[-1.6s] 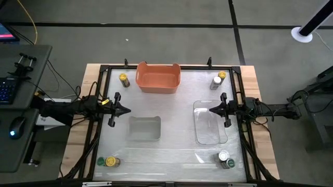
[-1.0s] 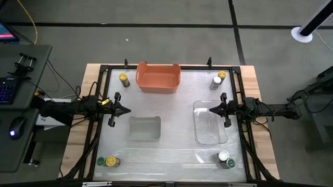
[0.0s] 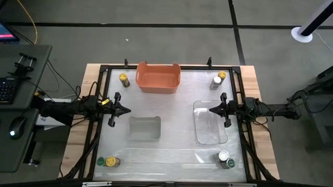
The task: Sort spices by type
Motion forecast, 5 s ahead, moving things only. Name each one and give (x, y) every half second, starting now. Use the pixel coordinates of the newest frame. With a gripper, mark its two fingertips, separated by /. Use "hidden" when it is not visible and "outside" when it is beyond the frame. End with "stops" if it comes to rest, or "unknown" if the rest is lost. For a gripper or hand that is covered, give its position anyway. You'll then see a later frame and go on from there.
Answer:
yellow-capped spice jar: (124, 80) (124, 80) (124, 80) (124, 80) (124, 80) (124, 80) (124, 80) (124, 80) (124, 80) (125, 78) (126, 71)
robot's left gripper: (131, 111)/(131, 111) (131, 111)/(131, 111) (128, 108)/(128, 108) (127, 101)/(127, 101) (127, 79)/(131, 84) (121, 68)/(131, 71) (117, 74)/(127, 76) (118, 78)/(128, 79) stops

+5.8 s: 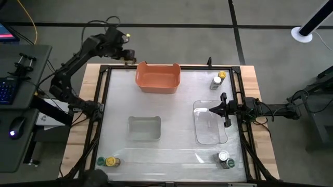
yellow-capped spice jar: (128, 58) (145, 72) (147, 76) (147, 77) (147, 76) (147, 75) stops
robot's left gripper: (125, 57)/(131, 58) (141, 70)/(146, 74) (144, 73)/(148, 77) (146, 72)/(150, 78) (146, 71)/(151, 77) (144, 63)/(151, 68) (150, 68)/(151, 68) (147, 67)/(147, 67) (148, 70)/(148, 70) stops

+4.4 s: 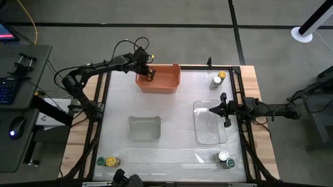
robot's left gripper: (147, 71)/(147, 71) (148, 71)/(148, 71) (150, 64)/(150, 64) (143, 90)/(143, 90) (123, 125)/(123, 125) (109, 155)/(106, 161) (111, 159)/(108, 173) (110, 152)/(107, 165) (112, 153)/(109, 166) (114, 154)/(111, 167) (115, 155)/(112, 167)

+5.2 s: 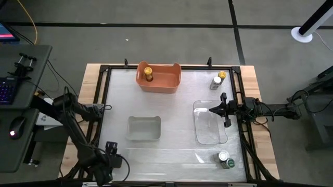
yellow-capped spice jar: hidden (119, 157) (133, 124) (151, 82) (155, 74) stops
robot's left gripper: (116, 156)/(113, 168) (120, 154)/(118, 162) (146, 112)/(147, 120) (156, 65)/(159, 71) (153, 66)/(155, 70) (156, 69)/(158, 74) (155, 70)/(157, 76) (156, 66)/(160, 73) (166, 68)/(168, 73) (160, 78)/(160, 78) (146, 53)/(146, 53)
robot's right gripper: (209, 110)/(209, 110) (209, 110)/(209, 110) (209, 110)/(209, 110) (209, 110)/(209, 110) (209, 110)/(209, 110) (209, 110)/(209, 110) (209, 110)/(209, 110) (209, 110)/(209, 110) (209, 110)/(209, 110) (209, 110)/(209, 110) (234, 76)/(234, 76)

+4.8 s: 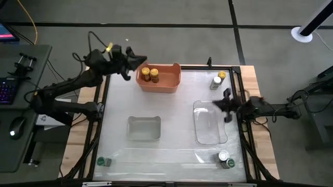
robot's left gripper: (147, 57)/(147, 57) (151, 52)/(151, 52) (151, 54)/(151, 54) (148, 59)/(148, 59) (147, 55)/(147, 55) (147, 55)/(147, 55) (147, 54)/(147, 54) (147, 52)/(147, 52) stops
robot's right gripper: (212, 101)/(212, 101) (226, 75)/(226, 75) (223, 66)/(223, 66) (215, 66)/(223, 67) (216, 71)/(226, 72) (221, 70)/(230, 71) (222, 68)/(231, 69) (225, 75)/(225, 75) (222, 73)/(222, 73) (221, 70)/(225, 71) (219, 72)/(229, 72)

